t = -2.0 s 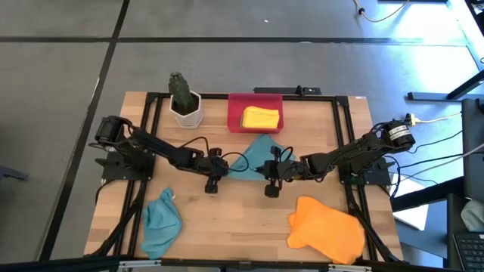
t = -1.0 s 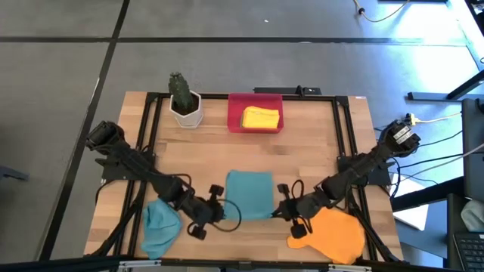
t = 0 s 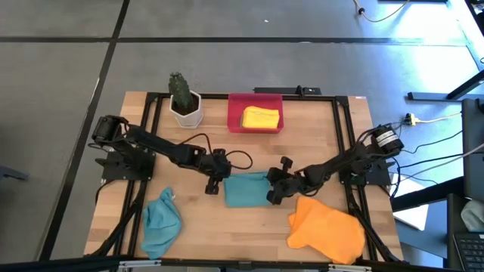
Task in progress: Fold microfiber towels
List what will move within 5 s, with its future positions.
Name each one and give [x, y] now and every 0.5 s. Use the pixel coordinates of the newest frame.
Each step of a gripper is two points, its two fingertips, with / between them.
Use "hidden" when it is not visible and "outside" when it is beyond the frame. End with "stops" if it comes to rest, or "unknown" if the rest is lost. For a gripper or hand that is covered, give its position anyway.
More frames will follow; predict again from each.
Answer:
teal microfiber towel: [248, 190] [249, 187] [250, 187] [250, 187] [250, 187] [247, 183] [245, 178] [244, 175] stops
robot's left gripper: [228, 177]/[228, 178] [228, 171]/[227, 175] [227, 186]/[225, 191] [231, 184]/[230, 189] [228, 167]/[228, 169] [218, 200]/[218, 201] [221, 196]/[221, 198] [222, 195]/[222, 197] [237, 192]/[237, 194] [242, 181]/[241, 184] [241, 185]/[240, 188]
robot's right gripper: [266, 177]/[267, 177] [266, 172]/[269, 166] [267, 188]/[268, 181] [269, 207]/[269, 200] [270, 209]/[270, 206] [270, 196]/[270, 195] [269, 180]/[269, 179] [271, 167]/[271, 167] [254, 199]/[252, 190] [250, 205]/[246, 192] [246, 197]/[244, 187]

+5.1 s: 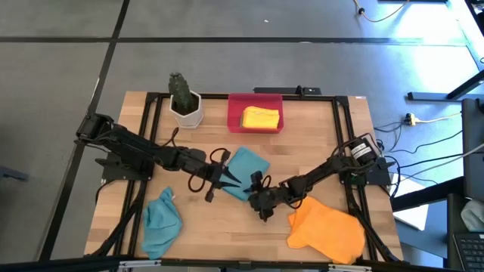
teal microfiber towel: [244, 174] [247, 168] [253, 168] [253, 168] [253, 168] [254, 169] [256, 172] [256, 173] [254, 177] [247, 191] [244, 193]
robot's left gripper: [241, 184]/[240, 186] [229, 181]/[229, 184] [231, 180]/[229, 186] [236, 180]/[234, 192] [240, 180]/[239, 191] [239, 183]/[239, 184] [244, 185]/[244, 185] [242, 185]/[242, 185] [240, 187]/[240, 187] [234, 221]/[234, 221] [231, 197]/[231, 197]
robot's right gripper: [246, 196]/[245, 190] [249, 189]/[249, 188] [259, 183]/[259, 183] [260, 182]/[260, 182] [260, 182]/[260, 182] [261, 189]/[261, 183] [263, 201]/[264, 189] [261, 198]/[261, 188] [262, 198]/[262, 197] [259, 218]/[259, 218] [258, 200]/[258, 199]

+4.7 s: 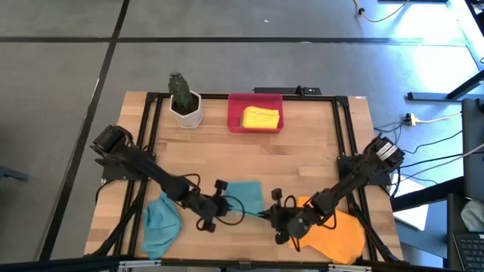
teal microfiber towel: [244, 198] [244, 190] [246, 187] [247, 185] [248, 185] [248, 185] [250, 185] [250, 179] [253, 178] [255, 177] [258, 177]
robot's left gripper: [232, 209]/[232, 209] [232, 187]/[232, 187] [234, 180]/[233, 183] [232, 173]/[231, 177] [235, 193]/[234, 197] [240, 191]/[237, 201] [243, 188]/[240, 197] [243, 185]/[243, 187] [251, 183]/[251, 183] stops
robot's right gripper: [258, 216]/[258, 216] [258, 193]/[258, 193] [261, 185]/[262, 184] [262, 178]/[266, 171] [259, 201]/[259, 191] [258, 196]/[259, 185] [258, 193]/[259, 183] [258, 205]/[257, 194] [258, 200]/[258, 189] [266, 192]/[267, 182] [268, 186]/[268, 184]

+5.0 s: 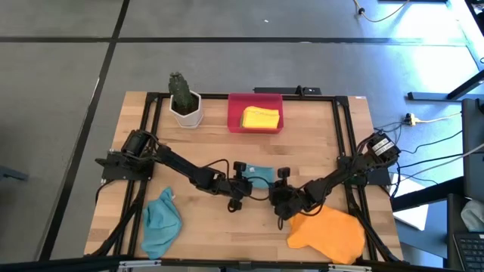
teal microfiber towel: [258, 177] [257, 157] [259, 121] [258, 113] [258, 109] [256, 115] stops
orange microfiber towel: [327, 230] [327, 230] [327, 230] [327, 230] [327, 230] [327, 230] [327, 230] [327, 230] [327, 231] [325, 231] [307, 221]
robot's left gripper: [252, 184]/[252, 184] [249, 166]/[249, 166] [253, 119]/[253, 119] [253, 97]/[253, 97] [254, 112]/[254, 112] [249, 119]/[248, 124] [239, 123]/[239, 129] [238, 172]/[237, 179] [239, 184]/[237, 191] [254, 205]/[253, 212] [269, 199]/[269, 205]
robot's right gripper: [268, 186]/[268, 184] [267, 169]/[267, 169] [272, 124]/[273, 123] [273, 98]/[274, 97] [272, 110]/[272, 109] [272, 125]/[274, 117] [276, 131]/[279, 120] [289, 185]/[288, 174] [313, 202]/[316, 193] [309, 205]/[309, 204] [291, 193]/[291, 193]

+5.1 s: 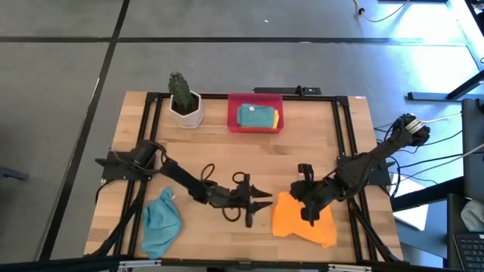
orange microfiber towel: [303, 219] [303, 218] [303, 218] [296, 215] [286, 209] [275, 205] [271, 206] stops
robot's left gripper: [271, 197]/[272, 203] [275, 192]/[277, 202] [280, 186]/[282, 195] [280, 191]/[281, 195] [275, 192]/[275, 192] [251, 201]/[251, 201] [244, 212]/[244, 212] stops
robot's right gripper: [290, 194]/[290, 193] [290, 192]/[290, 192] [289, 193]/[289, 193] [289, 193]/[289, 193] [291, 200]/[290, 195] [290, 201]/[289, 191] [289, 194]/[288, 185] [282, 186]/[281, 179] [282, 191]/[281, 183] [280, 188]/[279, 180] [280, 195]/[278, 188]

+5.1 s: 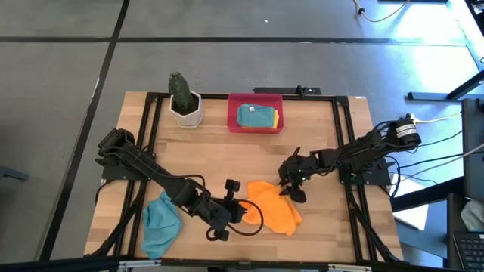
robot's right gripper: [280, 196]/[278, 188] [281, 199]/[279, 194] [278, 197]/[277, 194] [279, 196]/[279, 195] [288, 189]/[288, 189] [291, 200]/[290, 195] [283, 198]/[282, 190] [275, 191]/[273, 184] [275, 190]/[274, 183] [274, 196]/[273, 188] [273, 199]/[271, 191]

